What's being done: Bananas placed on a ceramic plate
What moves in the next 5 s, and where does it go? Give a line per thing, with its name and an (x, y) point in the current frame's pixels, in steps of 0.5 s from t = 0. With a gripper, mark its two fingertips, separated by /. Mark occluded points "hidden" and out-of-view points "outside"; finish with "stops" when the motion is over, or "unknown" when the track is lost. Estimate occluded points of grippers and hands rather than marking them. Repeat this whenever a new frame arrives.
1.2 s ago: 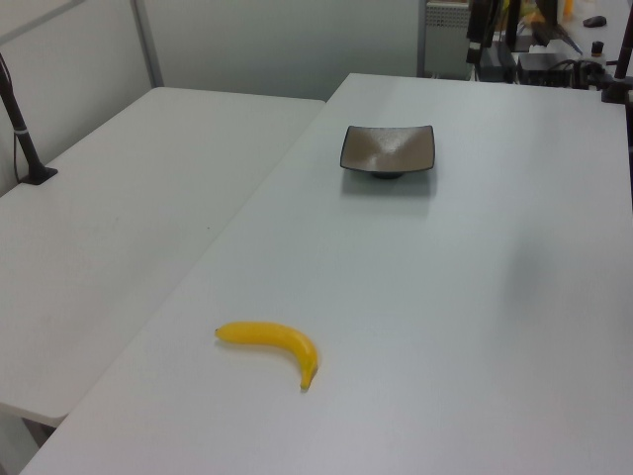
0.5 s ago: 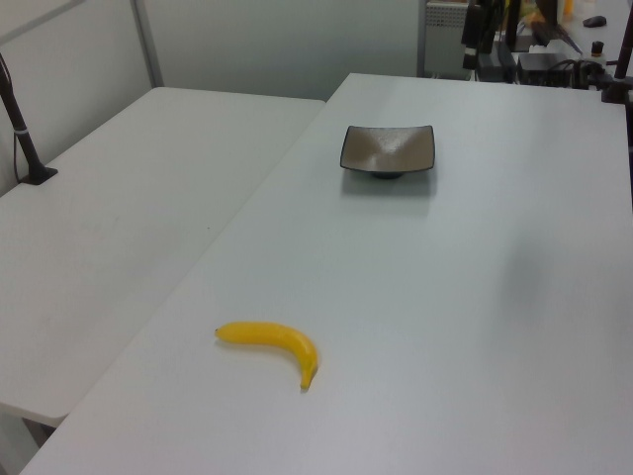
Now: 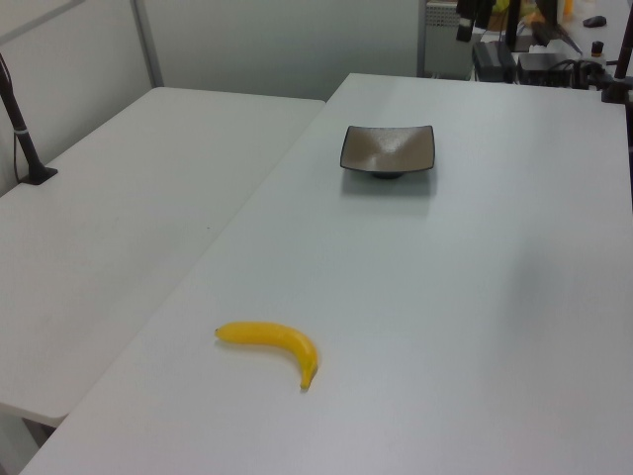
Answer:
yellow banana: (276, 340) (276, 340) (276, 340) (276, 340) (276, 340) (276, 340) (277, 340) (278, 338) (271, 320) (282, 225) (337, 122)
gripper: (479, 29)/(462, 41) (444, 64)/(422, 78) (372, 168)/(341, 188) (335, 234)/(301, 254) (306, 266)/(273, 287) (308, 309)/(278, 335) (300, 317)/(271, 344) (291, 331)/(277, 344) (289, 331)/(277, 341) (288, 222)/(275, 230) (364, 98)/(358, 105)

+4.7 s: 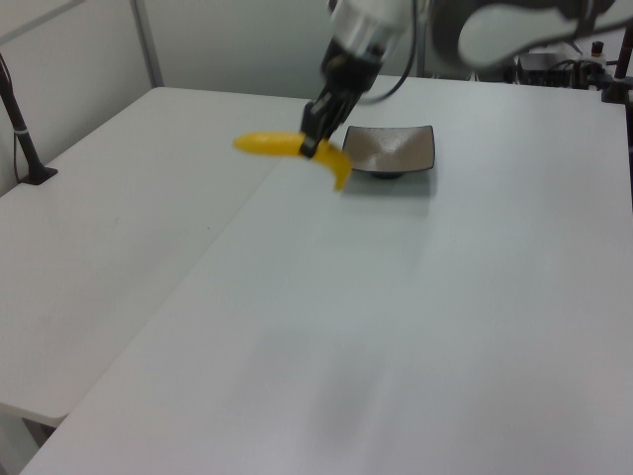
yellow banana: (301, 148) (371, 96) (412, 69) (400, 81) (387, 110) (384, 134) (384, 140) (384, 143) (383, 149) stops
gripper: (314, 151)/(303, 158) (398, 75)/(397, 82) (418, 65)/(419, 71) (407, 75)/(406, 81) (393, 107)/(392, 114) (391, 129)/(390, 136) (392, 136)/(390, 143) (392, 135)/(390, 143) (391, 115)/(387, 134) (424, 59)/(418, 74) (501, 10)/(500, 20)

